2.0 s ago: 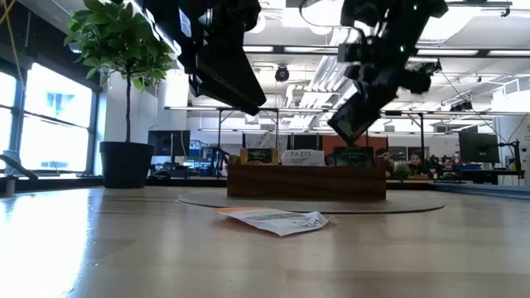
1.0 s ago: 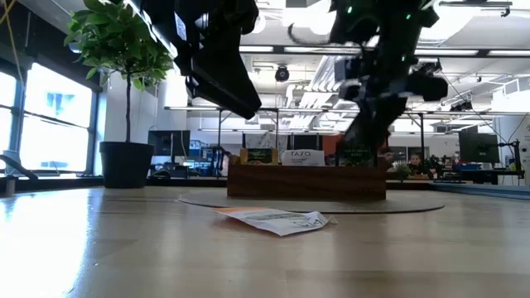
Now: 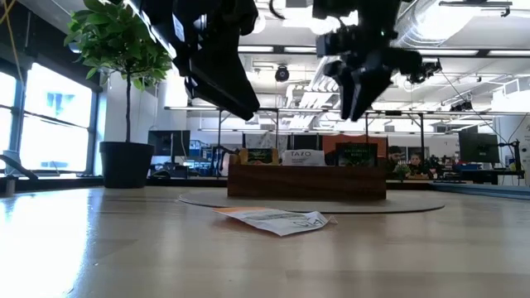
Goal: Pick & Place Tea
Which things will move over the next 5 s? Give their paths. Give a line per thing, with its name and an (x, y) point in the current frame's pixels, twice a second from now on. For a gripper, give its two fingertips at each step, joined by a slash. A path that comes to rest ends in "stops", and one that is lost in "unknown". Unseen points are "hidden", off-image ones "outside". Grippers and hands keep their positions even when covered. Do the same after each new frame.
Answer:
dark green tea packet: (347, 164) (347, 164) (347, 164) (348, 163) (351, 162) (354, 161) stops
wooden tea organizer box: (306, 180) (306, 180) (306, 180) (307, 180) (310, 180) (312, 180) (314, 180) (316, 180) stops
robot's right gripper: (357, 124)/(347, 121) (344, 138)/(342, 136) (339, 139)/(335, 139) (344, 149)/(339, 149) (347, 151)/(345, 151) (355, 147)/(355, 147) (360, 146)/(357, 148) (354, 133)/(351, 134) (355, 143)/(353, 144) (360, 144)/(360, 144) (359, 147)/(359, 147)

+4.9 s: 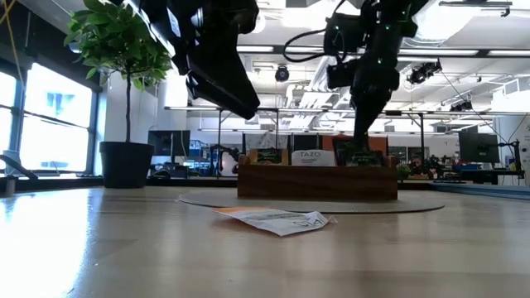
dark green tea packet: (354, 160) (366, 169) (367, 170) (367, 170) (367, 170) hidden hidden hidden hidden hidden hidden
white and orange Tazo tea packet: (274, 220) (274, 220) (274, 220) (274, 220) (274, 220) (290, 219) (295, 213) stops
robot's left gripper: (253, 115)/(258, 104) (253, 115)/(258, 104) (254, 113)/(259, 103) (250, 112)/(250, 96) (278, 159)/(277, 144) (276, 211)/(271, 209) (274, 206)/(291, 199) (265, 213)/(285, 200) (275, 192)/(296, 170) (242, 182)/(259, 171) (229, 211)/(246, 205)
robot's right gripper: (358, 139)/(358, 139) (376, 158)/(376, 159) (370, 112)/(367, 116) (367, 51)/(355, 59) (378, 133)/(369, 139) (348, 188)/(339, 190) (340, 190)/(329, 190) (351, 220)/(346, 220) (364, 156)/(358, 159) (355, 158)/(345, 164) (349, 210)/(340, 213)

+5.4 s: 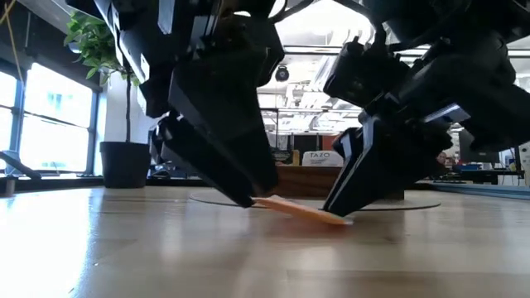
white and orange Tazo tea packet: (301, 211) (303, 218) (303, 218) (314, 217) (323, 217) (321, 218) (320, 219) (322, 216) (328, 212) (330, 210) (325, 166)
robot's left gripper: (251, 202)/(271, 187) (260, 197)/(280, 183) (292, 180)/(309, 158) (296, 207)/(309, 199) (291, 228)/(305, 227) (288, 231)/(302, 231) (289, 231)/(302, 231) (297, 224)/(312, 223) (299, 223)/(315, 222) (301, 220)/(318, 219) (265, 123)/(277, 117)
robot's right gripper: (336, 216)/(330, 215) (344, 173)/(336, 176) (356, 187)/(351, 189) (357, 183)/(344, 187) (350, 207)/(345, 215) (374, 212)/(373, 227) (399, 216)/(399, 234) (375, 195)/(381, 220) (339, 189)/(346, 210) (345, 207)/(345, 208) (336, 153)/(336, 153)

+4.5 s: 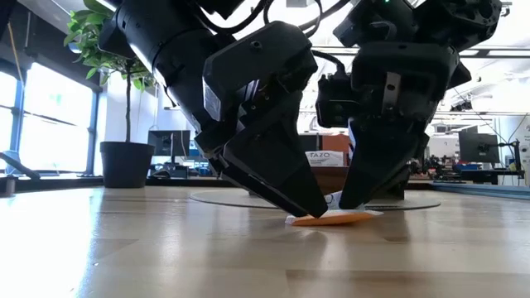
white and orange Tazo tea packet: (330, 210) (325, 166) (319, 127) (321, 151) (322, 162) stops
robot's left gripper: (301, 220)/(318, 219) (265, 123)/(277, 117) (265, 106)/(279, 101) (264, 109)/(278, 103) (263, 116)/(279, 110) (209, 30)/(218, 15) (157, 29)/(161, 14) (141, 54)/(135, 33) (136, 59)/(126, 43) (131, 84)/(118, 73) (130, 84)/(116, 73)
robot's right gripper: (345, 207)/(345, 208) (336, 153)/(336, 153) (329, 111)/(329, 111) (331, 155)/(331, 154) (329, 124)/(328, 123) outside/(383, 3) outside/(434, 9) (437, 10)/(428, 21) (424, 21)/(417, 32) (418, 53)/(411, 62) (418, 56)/(411, 65)

